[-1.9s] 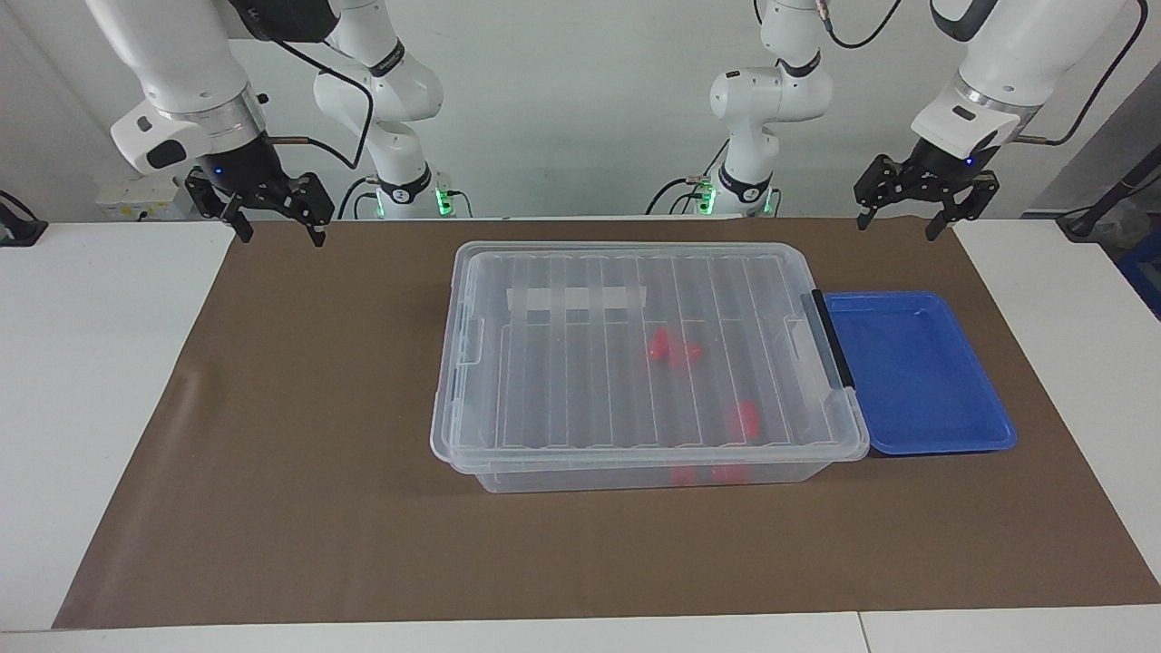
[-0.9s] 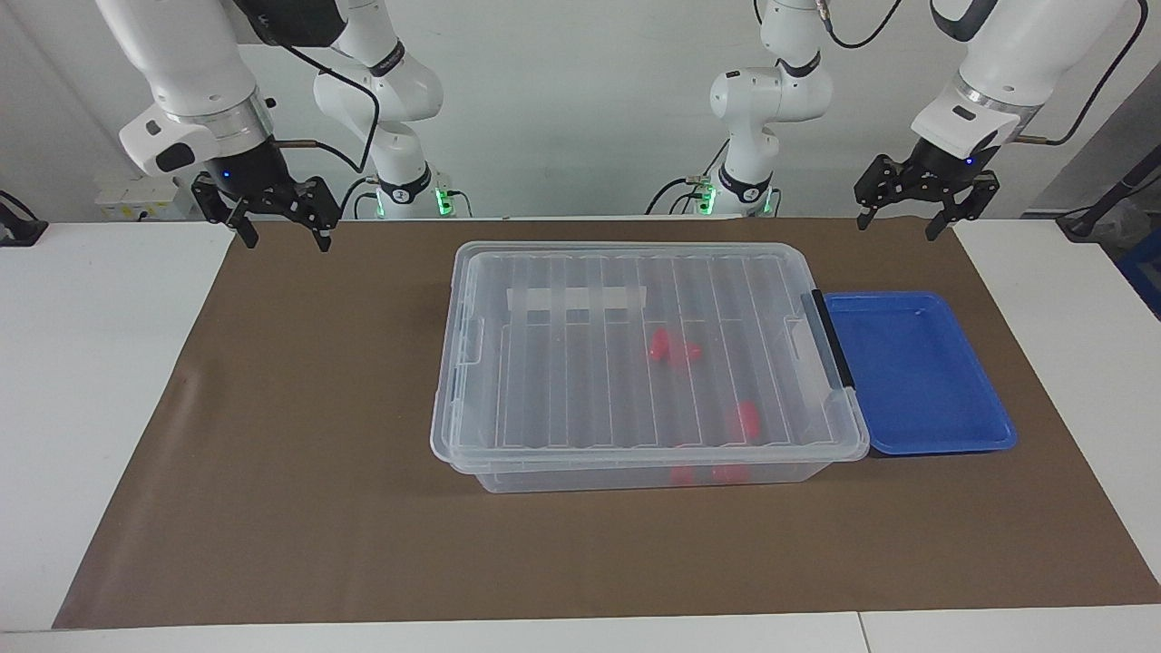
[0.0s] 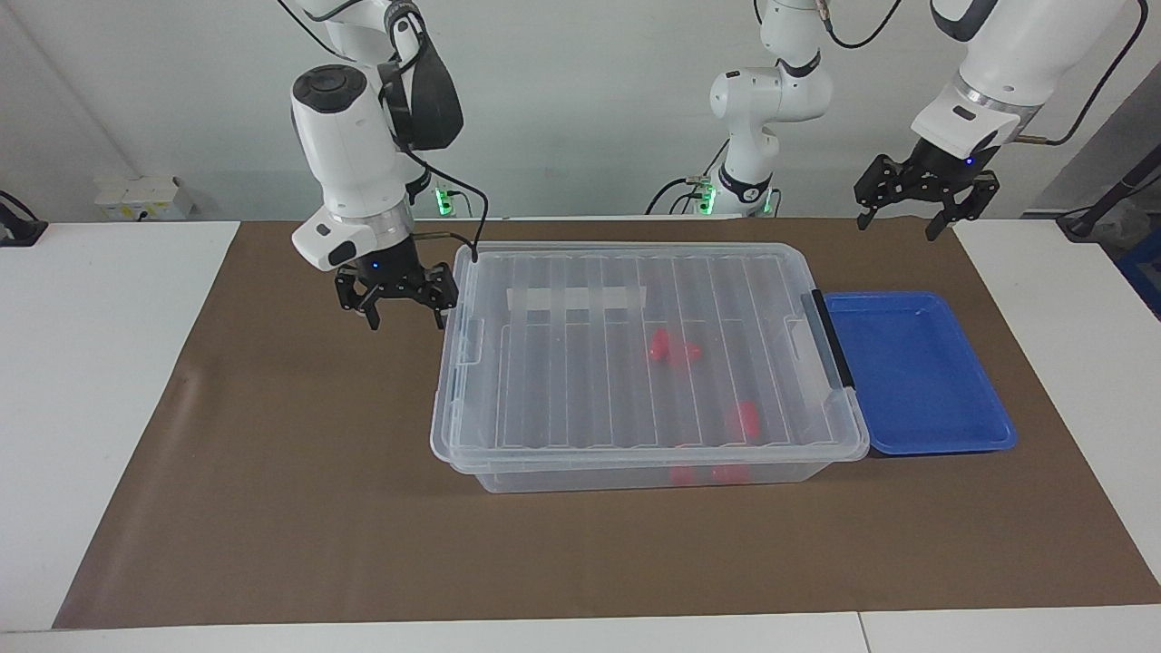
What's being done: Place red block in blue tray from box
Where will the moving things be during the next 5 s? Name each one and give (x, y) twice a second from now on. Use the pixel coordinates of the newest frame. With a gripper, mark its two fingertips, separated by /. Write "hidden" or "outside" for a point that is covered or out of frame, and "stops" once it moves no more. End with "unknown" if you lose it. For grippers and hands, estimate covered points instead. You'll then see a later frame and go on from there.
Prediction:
clear plastic lid: (642, 350) (642, 350) (641, 350) (613, 353) (578, 354) (540, 354) (504, 353) (479, 352) stops
robot's right gripper: (377, 324)/(438, 324) (401, 348)/(460, 347) (400, 351)/(459, 350) (384, 355)/(442, 354) (331, 365)/(391, 361) (293, 367)/(353, 364) (248, 367)/(309, 362) (235, 365)/(296, 358) (239, 364)/(300, 357) (249, 342)/(313, 333) (265, 285)/(332, 285)

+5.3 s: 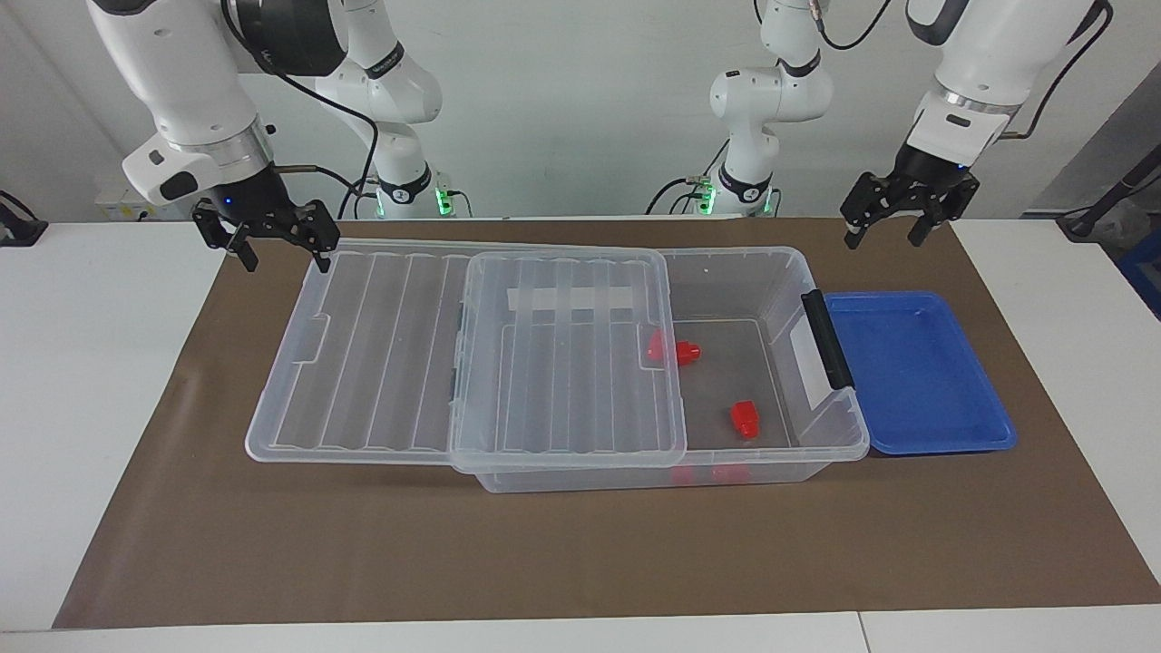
red block: (746, 419) (746, 419) (746, 419) (746, 419) (746, 419) (746, 419) (746, 420) (752, 417) (766, 401) (799, 343) (869, 322)
robot's left gripper: (853, 245)/(912, 242) (776, 297)/(830, 290) (720, 371)/(768, 361) (718, 404)/(764, 394) (737, 420)/(784, 412) (733, 422)/(779, 415) (733, 424)/(773, 417) (742, 426)/(760, 423) (759, 401)/(777, 397) (782, 340)/(801, 335) (883, 318)/(904, 314)
robot's right gripper: (255, 264)/(322, 267) (248, 253)/(317, 255) (251, 250)/(319, 253) (253, 248)/(321, 250) (253, 248)/(321, 250) (252, 244)/(321, 246) stops

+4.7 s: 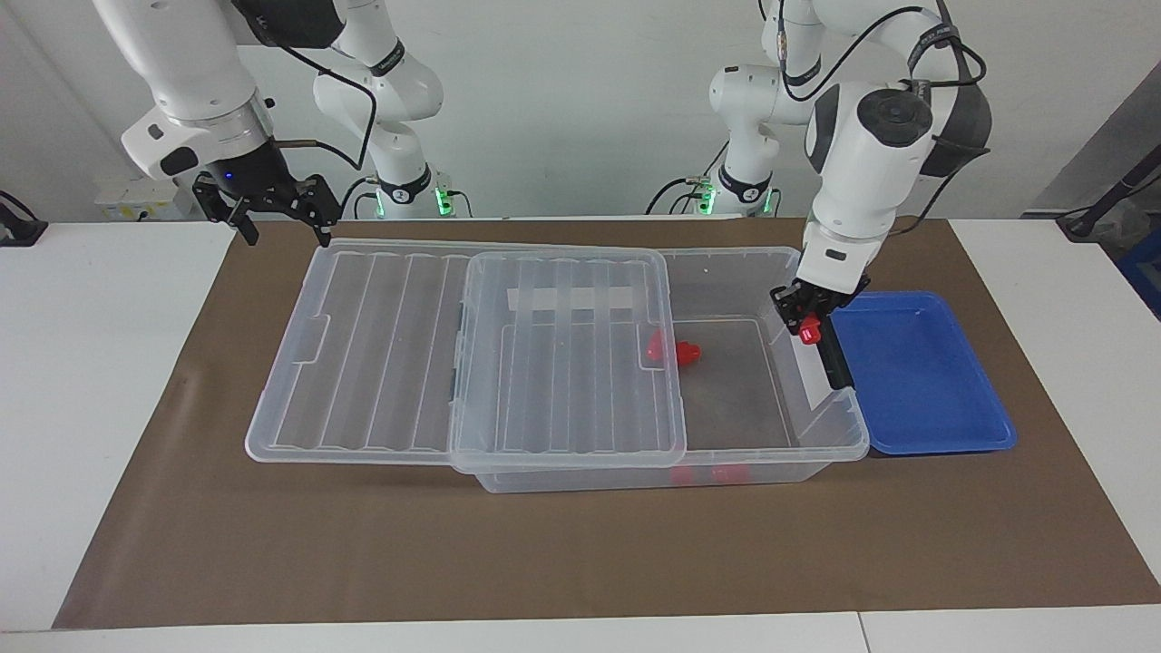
red block: (809, 328) (895, 320) (929, 333) (950, 345) (925, 356) (910, 366) (901, 372) stops
robot's left gripper: (803, 328)/(822, 322) (918, 314)/(940, 312) (950, 342)/(971, 340) (938, 343)/(958, 341) (916, 356)/(935, 354) (901, 369)/(918, 367) (891, 377)/(907, 375) (879, 378)/(911, 373) (879, 367)/(924, 361) (908, 318)/(959, 313) (901, 285)/(958, 281)

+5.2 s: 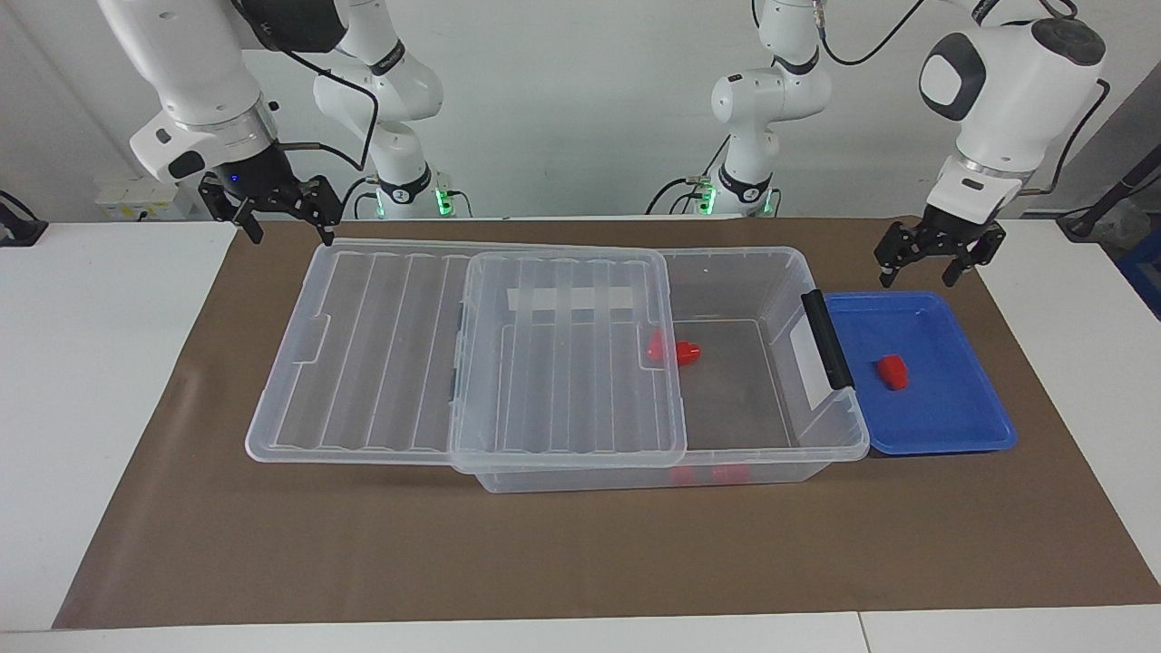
robot's left gripper: (893, 283)/(951, 281) (849, 241)/(912, 243) (873, 210)/(937, 212) (834, 210)/(898, 216) (840, 212)/(904, 217) (842, 212)/(907, 217) (843, 213)/(907, 218) (843, 215)/(908, 220) (853, 215)/(917, 220) (851, 215)/(916, 220) (842, 215)/(907, 220)
robot's right gripper: (261, 238)/(327, 240) (261, 238)/(327, 240) (261, 238)/(327, 240) (261, 238)/(327, 240) (260, 239)/(326, 242) (259, 239)/(326, 242) (259, 238)/(325, 240) (258, 236)/(324, 239) (258, 236)/(324, 239) (250, 239)/(313, 242) (234, 290)/(244, 292)

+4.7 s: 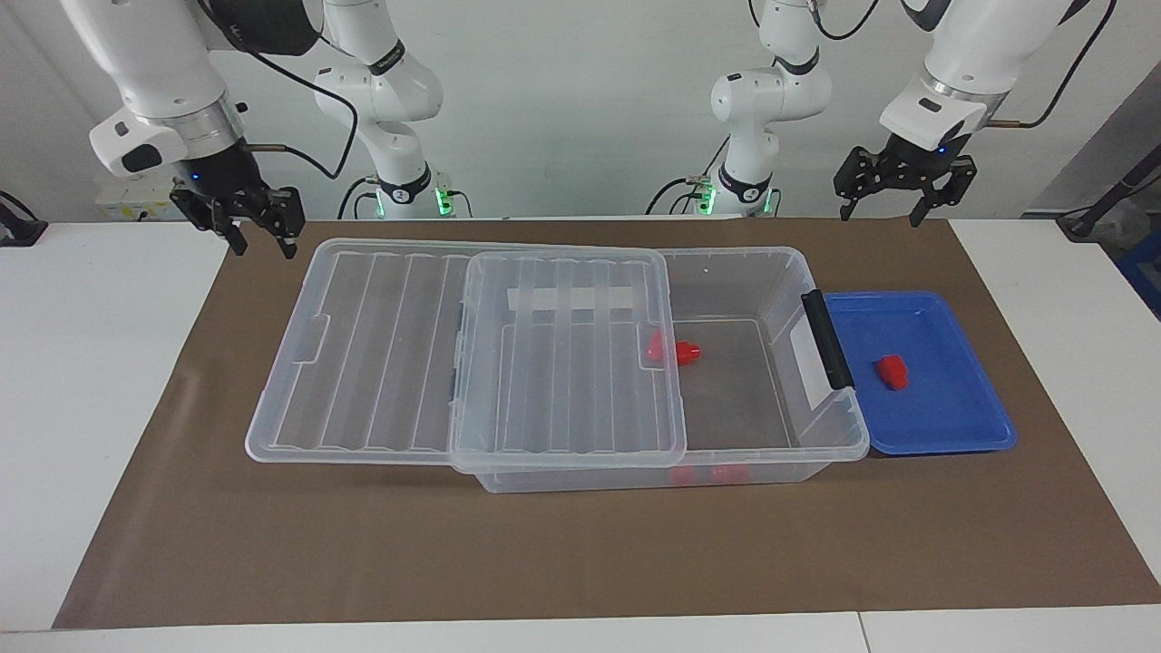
clear plastic lid: (479, 352) (479, 352) (479, 352) (482, 352) (496, 352) (518, 352) (561, 352) (600, 352) (621, 351) (638, 350) (642, 350)
robot's left gripper: (848, 215)/(912, 220) (844, 215)/(909, 220) (850, 215)/(915, 220) (853, 216)/(918, 221) (854, 231)/(918, 235) (853, 248)/(917, 252) (856, 252)/(920, 255) (865, 265)/(931, 269) (864, 272)/(929, 276) (868, 266)/(935, 271) (869, 263)/(935, 267)
robot's right gripper: (236, 259)/(275, 263) (229, 325)/(230, 325) (237, 398)/(237, 398) (250, 413)/(250, 413) (277, 415)/(278, 415) (303, 415)/(304, 415) (351, 410)/(351, 410) (398, 401)/(399, 401) (428, 393)/(429, 393) stops

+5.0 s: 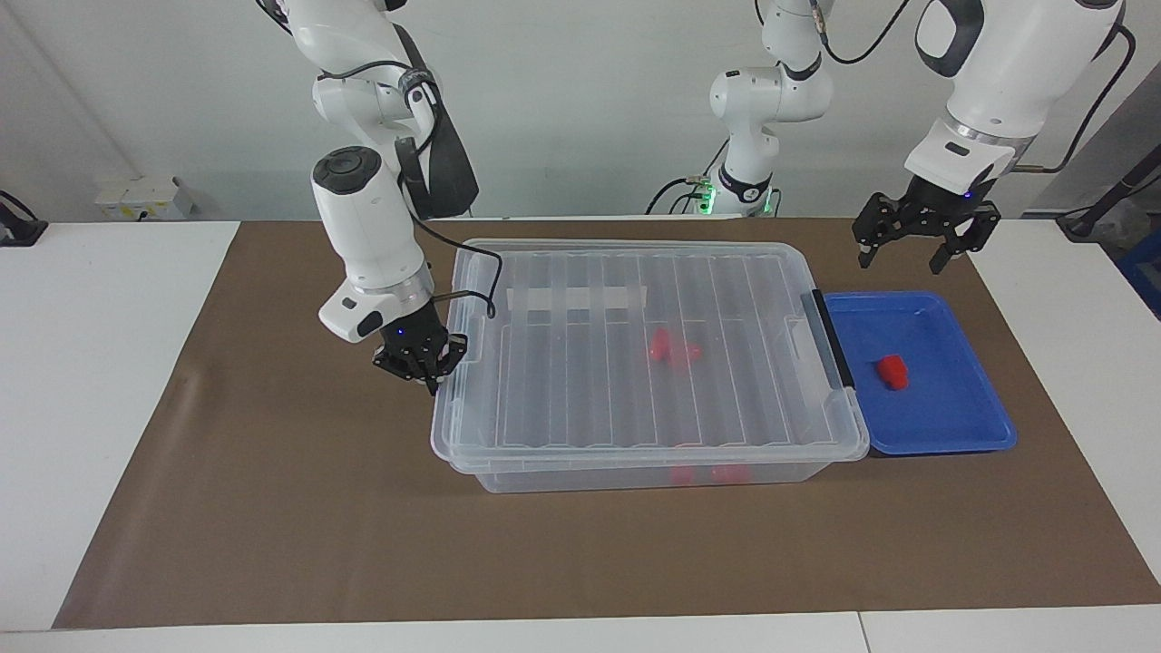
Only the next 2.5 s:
robot's right gripper: (435, 391)/(436, 391) (430, 387)/(430, 387) (351, 347)/(377, 347) (282, 280)/(345, 284) (242, 239)/(306, 246) (252, 237)/(318, 244)

